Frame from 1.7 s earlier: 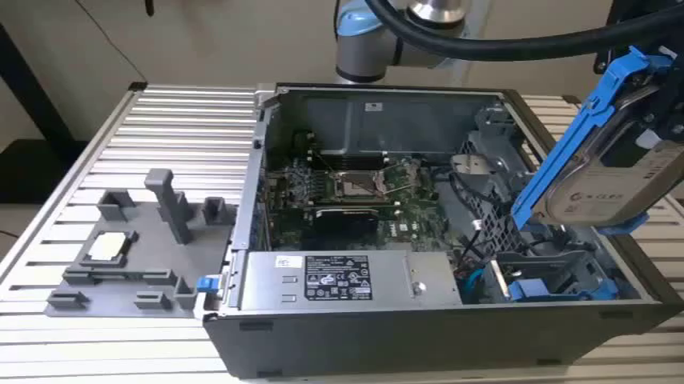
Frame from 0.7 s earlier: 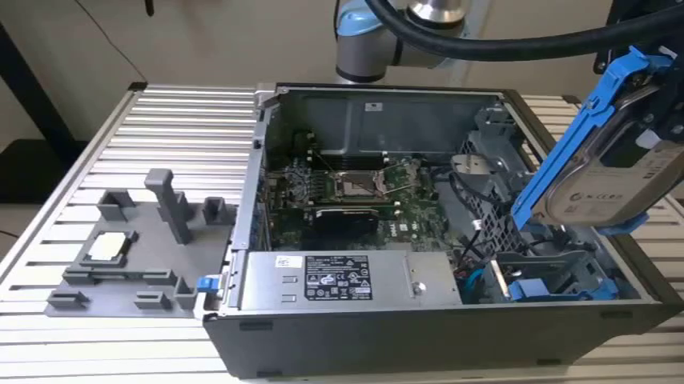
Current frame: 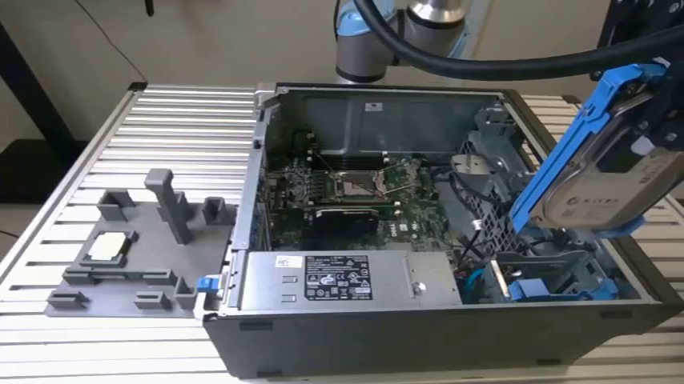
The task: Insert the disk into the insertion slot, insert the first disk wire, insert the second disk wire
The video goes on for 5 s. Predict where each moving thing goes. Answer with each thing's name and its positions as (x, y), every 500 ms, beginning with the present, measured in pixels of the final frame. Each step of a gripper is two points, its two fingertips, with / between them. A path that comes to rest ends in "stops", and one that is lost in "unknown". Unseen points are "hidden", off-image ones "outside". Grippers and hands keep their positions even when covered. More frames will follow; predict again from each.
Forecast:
hard disk in blue caddy: (624, 156) (619, 161) (615, 166) (612, 169) (608, 173) (604, 177) (600, 181) (596, 185) (592, 189) (589, 194) (586, 199)
gripper: (593, 148)/(611, 167) (589, 153)/(606, 172) (586, 157)/(602, 176) (583, 160)/(599, 179) (580, 163)/(595, 182) (578, 166)/(593, 186) (575, 170)/(590, 189) (573, 174)/(587, 194) (570, 179)/(584, 198) (567, 184)/(581, 203) (565, 188)/(578, 208)

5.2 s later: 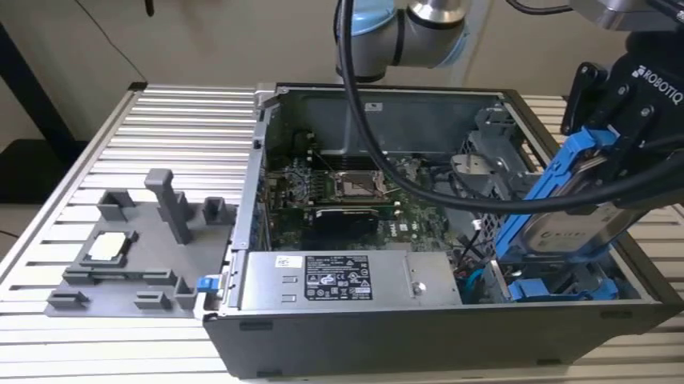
hard disk in blue caddy: (585, 201) (582, 204) (581, 208) (580, 213) (578, 218) (579, 219) (584, 215) (590, 209) (588, 211) (585, 214) (581, 218)
gripper: (564, 190)/(577, 209) (562, 194)/(575, 213) (561, 198)/(574, 218) (562, 203)/(574, 222) (563, 206)/(576, 226) (565, 209)/(577, 229) (570, 203)/(583, 222) (575, 196)/(589, 215) (573, 197)/(587, 217) (570, 201)/(584, 220) (568, 205)/(581, 224)

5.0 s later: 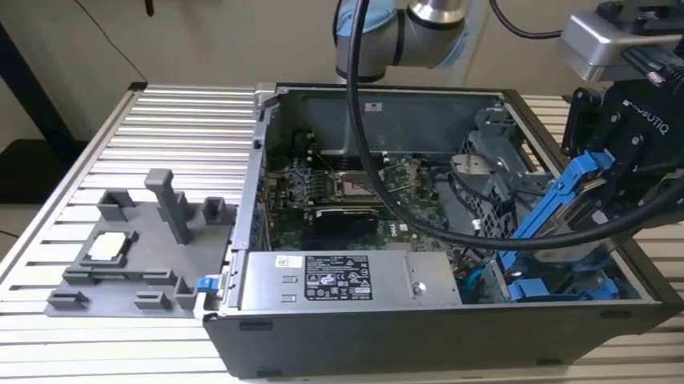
hard disk in blue caddy: (581, 218) (580, 220) (578, 223) (576, 226) (572, 231) (570, 237) (566, 242) (563, 247) (560, 254) (557, 261) (549, 277)
gripper: (568, 205)/(581, 224) (566, 207)/(579, 226) (565, 209)/(578, 229) (561, 214)/(573, 233) (556, 220)/(568, 239) (551, 225)/(562, 244) (546, 230)/(558, 249) (542, 235)/(553, 253) (539, 238)/(550, 257) (539, 237)/(551, 258) (540, 228)/(558, 258)

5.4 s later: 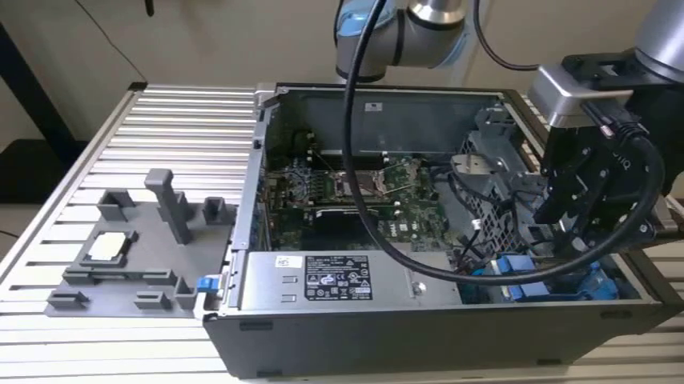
gripper: (546, 219)/(565, 250) (546, 213)/(564, 244) (554, 207)/(572, 236) (564, 200)/(583, 229) (563, 194)/(582, 222) (567, 193)/(587, 220) stops

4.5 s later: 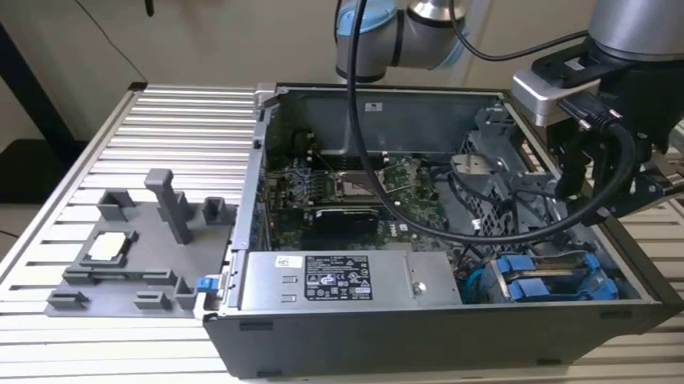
gripper: (567, 193)/(592, 218) (567, 194)/(591, 217) (574, 201)/(583, 211) (575, 203)/(582, 209) (574, 205)/(581, 211) (572, 208)/(578, 214) (572, 210)/(578, 217) (574, 214)/(580, 220) (575, 217)/(582, 223) stops

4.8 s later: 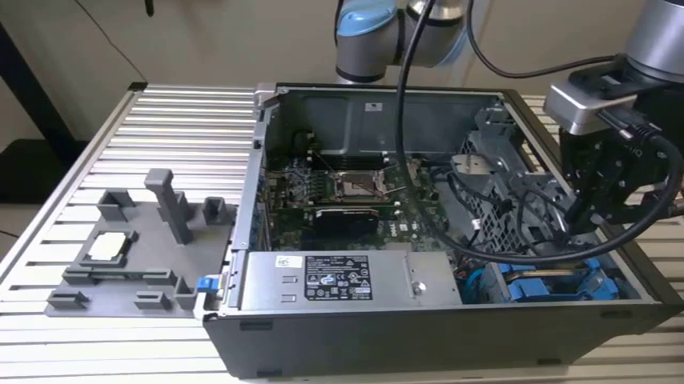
gripper: (577, 219)/(583, 226) (576, 221)/(582, 227) (573, 221)/(579, 228) (571, 223)/(577, 230) (569, 225)/(575, 232) (571, 229)/(576, 235) (574, 235)/(580, 242) (578, 242)/(583, 249) (573, 236)/(578, 243) stops

